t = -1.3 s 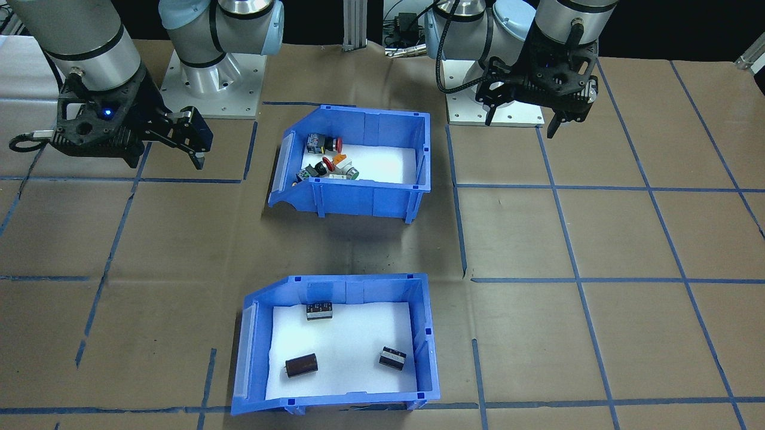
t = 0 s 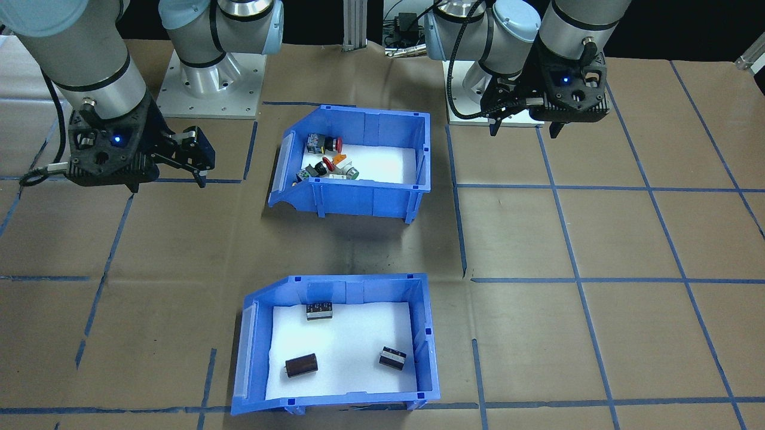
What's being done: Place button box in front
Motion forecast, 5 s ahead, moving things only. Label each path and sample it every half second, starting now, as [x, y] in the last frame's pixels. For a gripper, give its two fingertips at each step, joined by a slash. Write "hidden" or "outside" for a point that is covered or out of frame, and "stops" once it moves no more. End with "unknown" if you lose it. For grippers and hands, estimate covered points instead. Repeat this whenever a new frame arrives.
blue bin of push buttons: [354, 162] [354, 162] [354, 162] [354, 162] [354, 162] [354, 162] [354, 162] [352, 164] [351, 166] [370, 187] [378, 232]
blue bin of black capacitors: [338, 343] [338, 343] [338, 343] [338, 343] [338, 343] [338, 343] [338, 343] [327, 348] [314, 354] [242, 361] [160, 349]
robot's left gripper: [550, 135]/[495, 132] [540, 125]/[490, 136] [496, 102]/[464, 128] [450, 75]/[437, 108] [406, 91]/[399, 123] [376, 100]/[367, 130] [377, 102]/[368, 129] [372, 119]/[369, 128] [365, 127]/[365, 127] [378, 146]/[378, 146] [397, 190]/[397, 190]
robot's right gripper: [202, 182]/[140, 187] [243, 213]/[184, 236] [305, 240]/[265, 284] [349, 244]/[338, 297] [352, 245]/[351, 295] [354, 268]/[354, 311] [356, 287]/[356, 299] [357, 291]/[357, 296] [354, 291]/[354, 296] [277, 307]/[277, 312] [170, 294]/[168, 298]

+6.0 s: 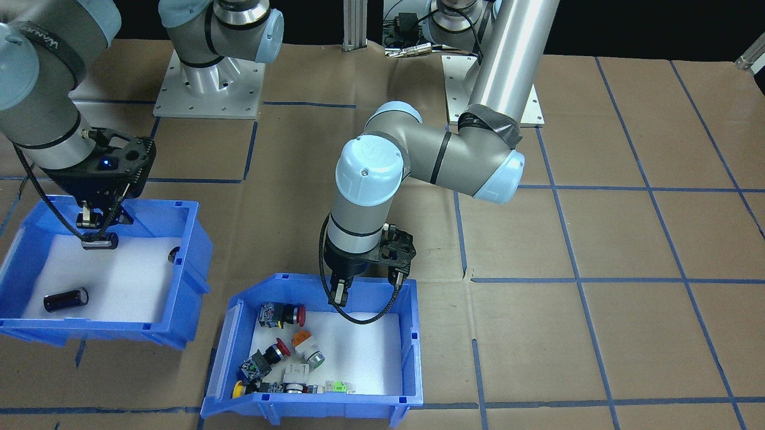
blue bin of push buttons: [318, 349] [321, 342] [325, 339] [328, 338] stops
blue bin of black capacitors: [106, 272] [110, 249] [118, 231] [130, 218] [139, 206] [147, 195] [166, 185] [198, 177] [232, 174] [269, 177] [306, 180]
robot's left gripper: [336, 297]/[336, 297] [339, 289]/[339, 291] [343, 286]/[343, 287] [348, 280]/[345, 292] [355, 264]/[346, 307] [376, 258]/[366, 301] [444, 198]/[410, 231] [504, 141]/[454, 149] [525, 122]/[472, 111] [544, 126]/[490, 115] [559, 132]/[504, 123]
robot's right gripper: [130, 218]/[129, 222] [134, 196]/[133, 199] [144, 178]/[143, 182] [156, 164]/[156, 168] [162, 154]/[162, 157] [170, 147]/[169, 150] [184, 141]/[182, 144] [214, 134]/[213, 137] [259, 131]/[258, 135] [311, 138]/[311, 140] [338, 141]/[337, 144]

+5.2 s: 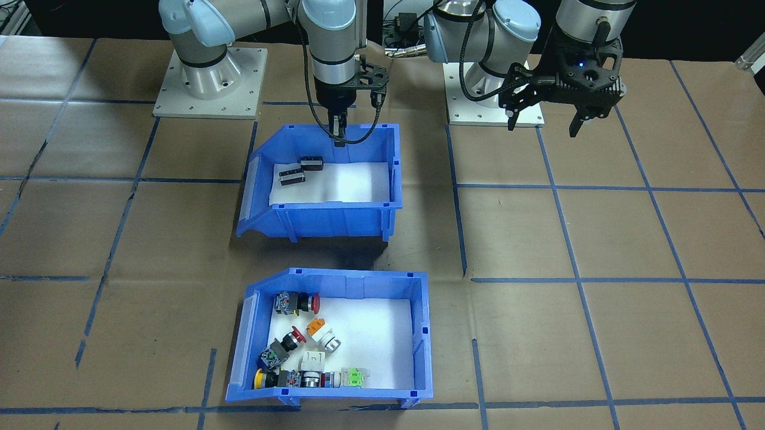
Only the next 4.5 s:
robot's left gripper: [569, 134]/[512, 128] [570, 138]/[513, 132] [560, 143]/[503, 135] [554, 142]/[497, 133] stops
robot's right gripper: [340, 142]/[340, 145] [332, 142]/[331, 151] [334, 127]/[331, 157] [331, 119]/[326, 150] [283, 125]/[259, 157] [233, 143]/[181, 166] [216, 150]/[154, 154] [212, 159]/[151, 156] [209, 155]/[150, 151] [207, 155]/[147, 150]

